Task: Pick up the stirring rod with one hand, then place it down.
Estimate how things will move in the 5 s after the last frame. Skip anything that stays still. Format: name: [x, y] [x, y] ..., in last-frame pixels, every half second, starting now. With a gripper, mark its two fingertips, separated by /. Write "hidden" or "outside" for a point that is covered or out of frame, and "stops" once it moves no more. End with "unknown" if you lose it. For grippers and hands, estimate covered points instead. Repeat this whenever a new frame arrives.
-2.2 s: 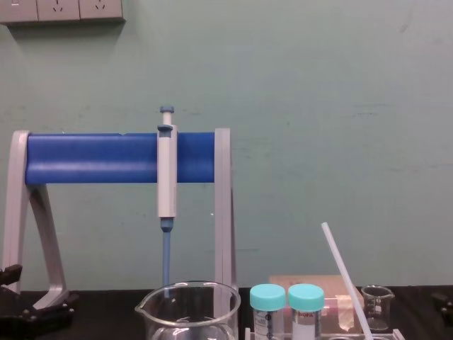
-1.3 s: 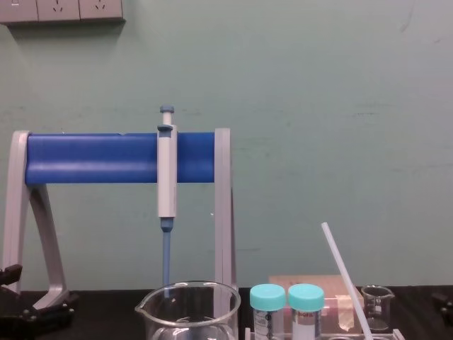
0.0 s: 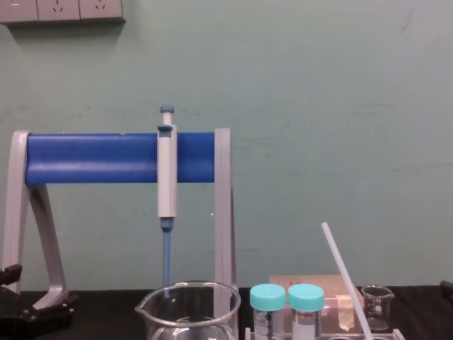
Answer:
white stirring rod: [357, 308] [357, 308] [357, 308] [357, 308] [357, 308] [357, 308] [358, 308] [359, 307] [362, 291] [364, 267] [370, 221]
right gripper: [444, 289]/[452, 272] [441, 261]/[452, 246] [388, 264]/[412, 250] [335, 268]/[371, 253] [318, 269]/[354, 256] [315, 271]/[349, 259] [322, 268]/[342, 260] [332, 265]/[342, 262] [340, 246]/[348, 243] [346, 218]/[354, 216] [356, 170]/[366, 169]

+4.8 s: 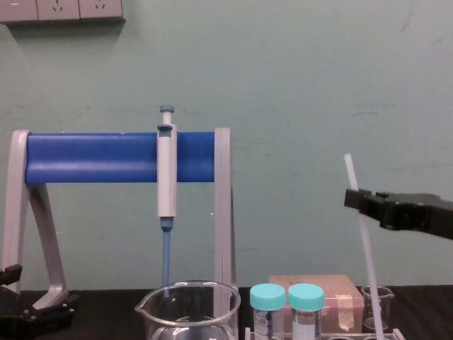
white stirring rod: [365, 249] [378, 179] [384, 177] [386, 177] [383, 180] [381, 180] [379, 181] [377, 180] [378, 180] [379, 180] [376, 205]
right gripper: [348, 198]/[357, 197] [367, 127]/[378, 128] [371, 126]/[383, 126] [372, 127]/[384, 126] [370, 129]/[382, 127] [367, 130]/[379, 128] [365, 130]/[377, 129] [362, 130]/[374, 129] [364, 130]/[376, 129] [365, 129]/[377, 127] [360, 153]/[372, 151]

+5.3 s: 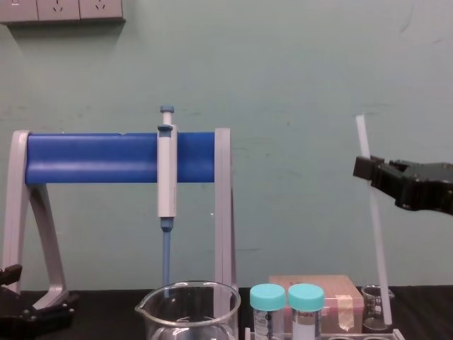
white stirring rod: [374, 220] [369, 236] [363, 246] [361, 265] [361, 287] [360, 293] [360, 297] [362, 299] [361, 303] [357, 305] [354, 308]
right gripper: [357, 167]/[369, 166] [353, 183]/[365, 181] [348, 194]/[360, 193] [345, 214]/[356, 211] [342, 237]/[352, 234] [340, 243]/[350, 241] [341, 248]/[351, 246] [343, 251]/[353, 248] [339, 254]/[354, 250] [331, 256]/[358, 247] [322, 257]/[362, 244]

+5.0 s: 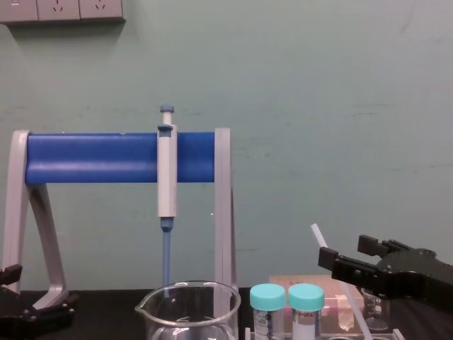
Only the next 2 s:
right gripper: [322, 257]/[362, 244] [350, 258]/[375, 246] [378, 259]/[389, 249] [406, 260]/[402, 251] [406, 259]/[402, 250]

